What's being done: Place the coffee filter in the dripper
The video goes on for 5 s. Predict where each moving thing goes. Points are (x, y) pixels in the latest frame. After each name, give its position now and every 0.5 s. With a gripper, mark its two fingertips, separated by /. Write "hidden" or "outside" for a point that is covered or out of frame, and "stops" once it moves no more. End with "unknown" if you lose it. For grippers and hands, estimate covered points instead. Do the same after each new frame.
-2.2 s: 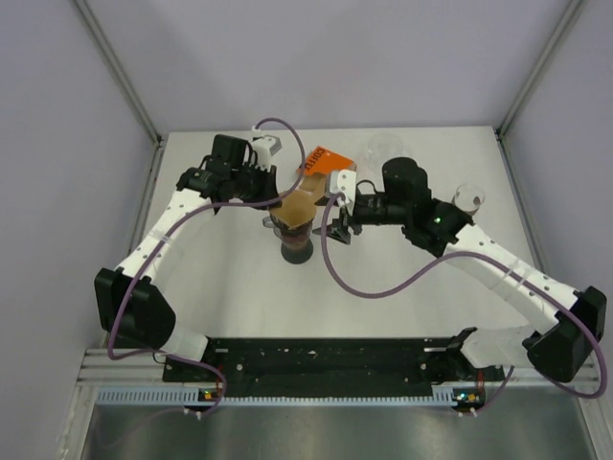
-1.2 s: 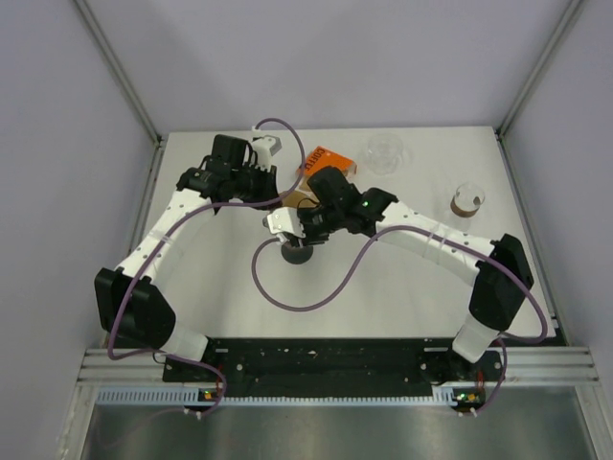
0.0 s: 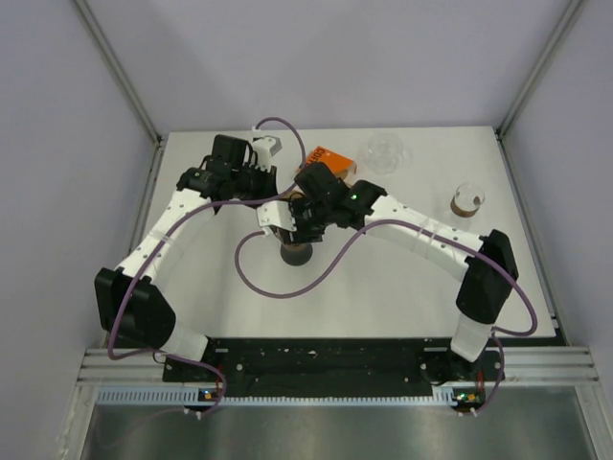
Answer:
robot's left gripper: (279, 204)/(281, 204) (278, 205)/(280, 205) (273, 204)/(276, 204) (276, 203)/(278, 204) (276, 203)/(278, 204) (276, 202)/(278, 203) (278, 203)/(280, 204) (276, 203)/(283, 206) (271, 196)/(288, 202) (260, 185)/(285, 195) (226, 178)/(254, 184)
robot's right gripper: (296, 238)/(292, 219) (282, 239)/(279, 228) (283, 229)/(283, 228) (284, 235)/(283, 228) (284, 235)/(283, 227) (287, 247)/(284, 223) (289, 242)/(287, 212) (299, 240)/(299, 209) (309, 223)/(315, 190) (331, 184)/(352, 162) (427, 168)/(453, 170)

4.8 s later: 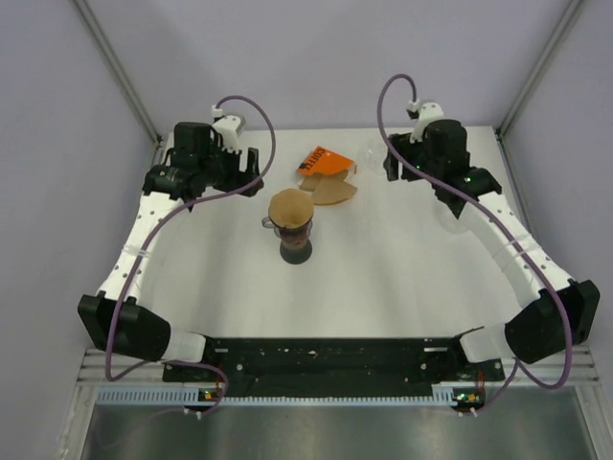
glass carafe with brown collar: (464, 208) (462, 208) (462, 208) (449, 211) (400, 224) (377, 234) stops
robot's left gripper: (235, 177)/(263, 184) (224, 178)/(252, 184) (221, 177)/(250, 183) (221, 178)/(249, 184) (223, 178)/(250, 184) (224, 179)/(251, 184) (224, 179)/(251, 184) (223, 179)/(251, 184) (221, 180)/(249, 185) (227, 177)/(252, 183) (274, 138)/(297, 160)
robot's right gripper: (387, 163)/(412, 158) (474, 183)/(496, 189) (476, 194)/(489, 199) (477, 201)/(478, 201) (420, 208)/(420, 208) (390, 220)/(390, 220) (380, 217)/(398, 214) (413, 138)/(440, 142) (396, 137)/(414, 141) (397, 147)/(397, 147) (412, 132)/(412, 132)

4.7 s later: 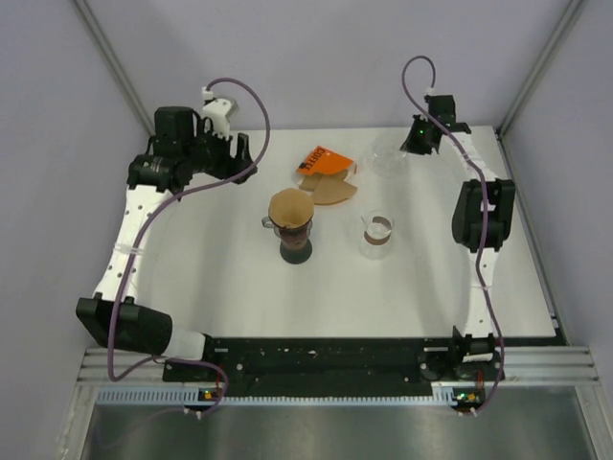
clear glass dripper: (387, 156) (377, 161) (370, 165) (372, 164) (374, 166) (377, 183) (380, 208) stops
robot's left gripper: (233, 159)/(257, 169) (308, 144)/(328, 169) (329, 157)/(342, 178) (341, 165)/(352, 184) (350, 176)/(351, 178) (357, 196)/(359, 198) (359, 218)/(361, 221) (364, 210)/(366, 213) (363, 216)/(365, 219) (363, 218)/(365, 220) (358, 216)/(366, 227)
robot's right gripper: (403, 149)/(403, 150) (412, 132)/(412, 132) (385, 159)/(385, 160) (386, 157)/(387, 157) (386, 159)/(388, 159) (429, 149)/(460, 157) (430, 157)/(463, 165) (427, 162)/(460, 168) stops

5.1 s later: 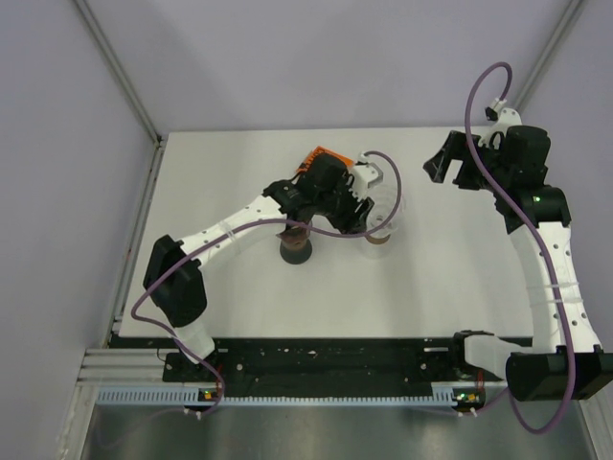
fan-shaped brown paper filter: hidden (333, 192) (333, 192) (333, 192) (333, 192) (333, 192) (331, 190) (328, 188) (325, 186) (325, 185) (334, 177)
robot's left gripper: (355, 216)/(366, 230) (348, 188)/(363, 209) (261, 143)/(286, 157) (224, 148)/(251, 156) (224, 151)/(249, 158) (224, 153)/(249, 159) stops
robot's right gripper: (426, 164)/(460, 168) (422, 161)/(454, 164) (401, 132)/(426, 136) (366, 152)/(382, 157) (357, 179)/(373, 185) (349, 187)/(360, 197) (340, 185)/(349, 197) (340, 183)/(346, 194) (340, 173)/(344, 182) (341, 181)/(341, 183) (342, 184)/(342, 184)

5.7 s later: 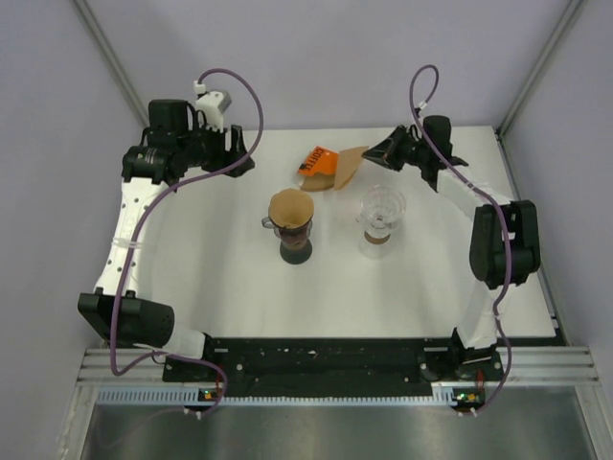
fan-shaped brown paper filter: (349, 166) (363, 136) (379, 121) (393, 121) (395, 123) (396, 125) (392, 121) (394, 125) stops
robot's left gripper: (231, 158)/(253, 163) (249, 146)/(270, 159) (318, 155)/(327, 190) (367, 144)/(374, 170) (371, 138)/(378, 156) (373, 139)/(379, 158) (374, 139)/(378, 152) (370, 142)/(376, 159) stops
robot's right gripper: (363, 155)/(363, 155) (377, 128)/(377, 128) (396, 123)/(396, 123) (417, 128)/(417, 128) stops

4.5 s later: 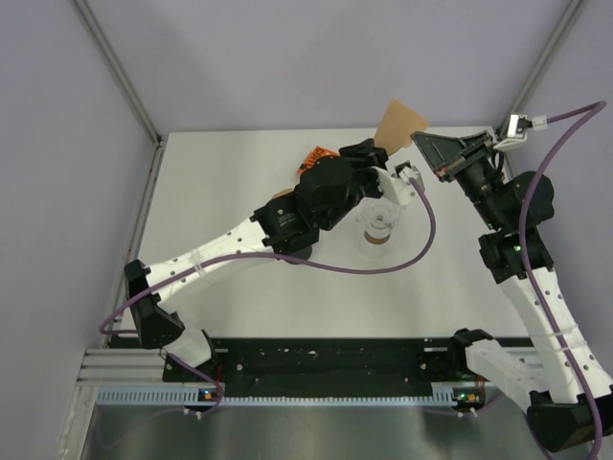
fan-shaped brown paper filter: (398, 127) (396, 126) (396, 126) (397, 126) (391, 122) hidden (383, 149) (377, 148) (374, 148) (374, 150) (368, 156)
robot's left gripper: (371, 141)/(377, 155) (370, 143)/(376, 159) (370, 141)/(375, 154) (378, 132)/(382, 142) (379, 116)/(379, 116) (363, 130)/(363, 130) (359, 134)/(359, 134) (347, 124)/(347, 124) (352, 135)/(352, 135) (347, 128)/(359, 139) (346, 126)/(356, 135)
robot's right gripper: (414, 132)/(414, 132) (414, 132)/(415, 132) (414, 132)/(414, 132) (413, 135)/(413, 135) (417, 140)/(425, 142) (386, 159)/(398, 156) (372, 150)/(378, 150) (390, 146)/(390, 146) (371, 152)/(376, 151) (376, 147)/(376, 147) (371, 159)/(371, 159)

